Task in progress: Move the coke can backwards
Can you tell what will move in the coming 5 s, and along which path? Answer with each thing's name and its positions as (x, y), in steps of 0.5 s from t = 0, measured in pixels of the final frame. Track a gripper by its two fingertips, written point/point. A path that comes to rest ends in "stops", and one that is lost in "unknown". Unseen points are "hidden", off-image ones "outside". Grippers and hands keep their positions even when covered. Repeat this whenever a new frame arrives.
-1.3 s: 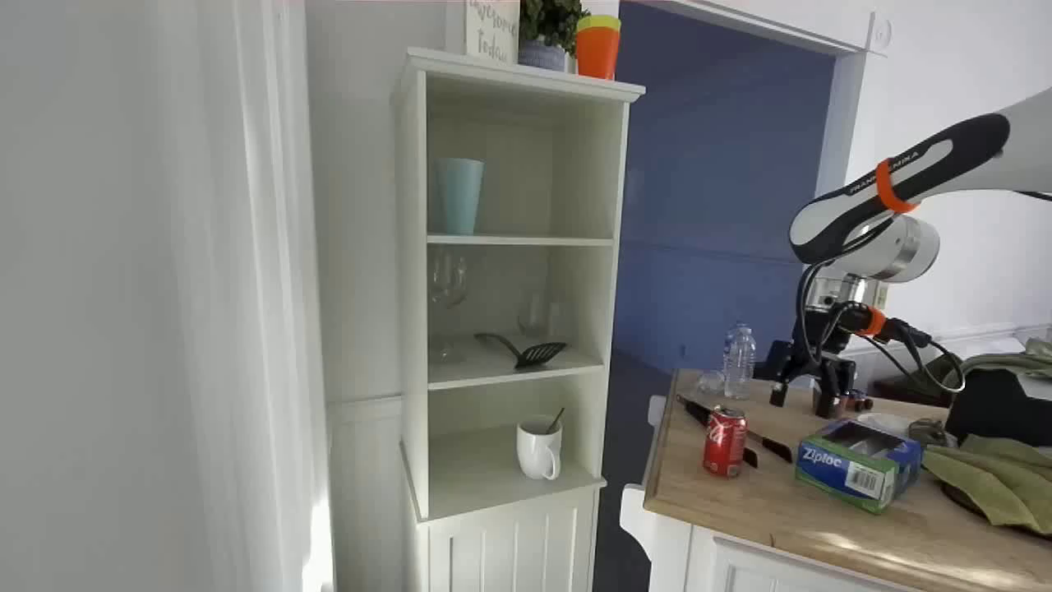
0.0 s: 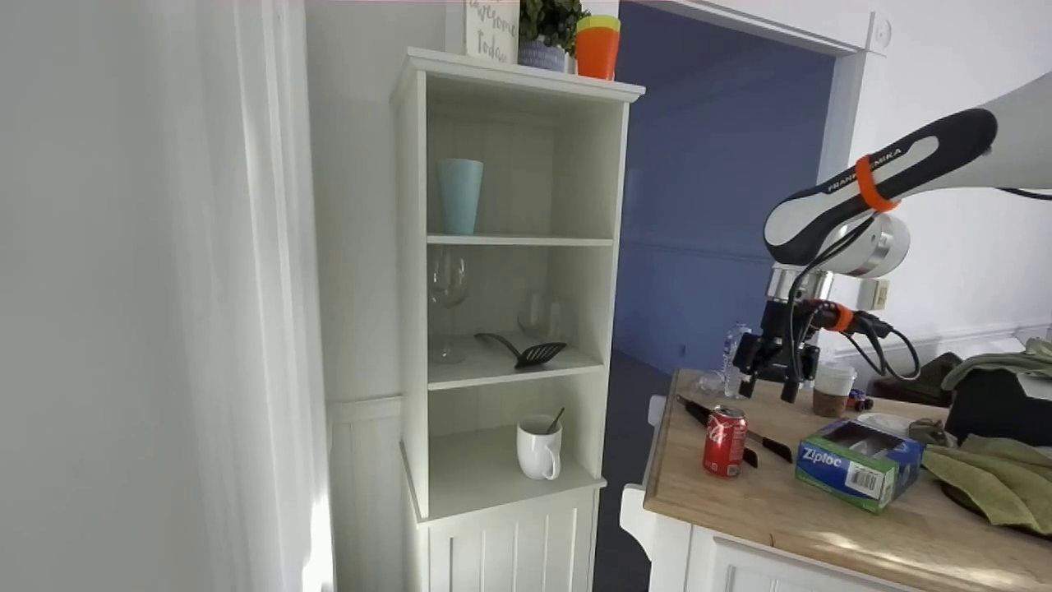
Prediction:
red coke can: (725, 442) (725, 442) (725, 442) (725, 442) (727, 436) (746, 388) (772, 339) (839, 320) (874, 321) (881, 324) (889, 326)
gripper: (787, 401)/(748, 396) (756, 393)/(719, 397) (760, 409)/(721, 416) (754, 417)/(716, 423) (747, 426)/(718, 430) (745, 406)/(717, 409) (797, 325)/(766, 324) (866, 306)/(832, 303) (914, 320)/(880, 315) stops

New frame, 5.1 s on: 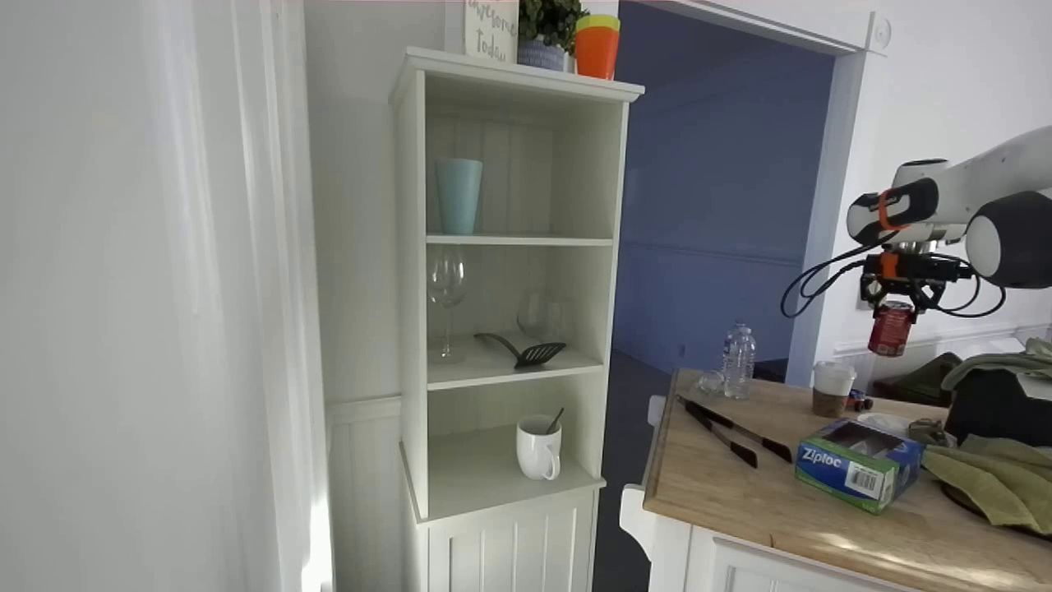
red coke can: (891, 327) (891, 345) (899, 361) (908, 377) (918, 393) stops
gripper: (913, 321)/(878, 317) (909, 337)/(876, 332) (928, 359)/(896, 352) (940, 380)/(908, 372) (935, 387)/(897, 377) (938, 382)/(892, 372) (948, 370)/(898, 364) (937, 339)/(885, 336) (925, 320)/(877, 319) (945, 324)/(905, 323) (1001, 338)/(978, 337)

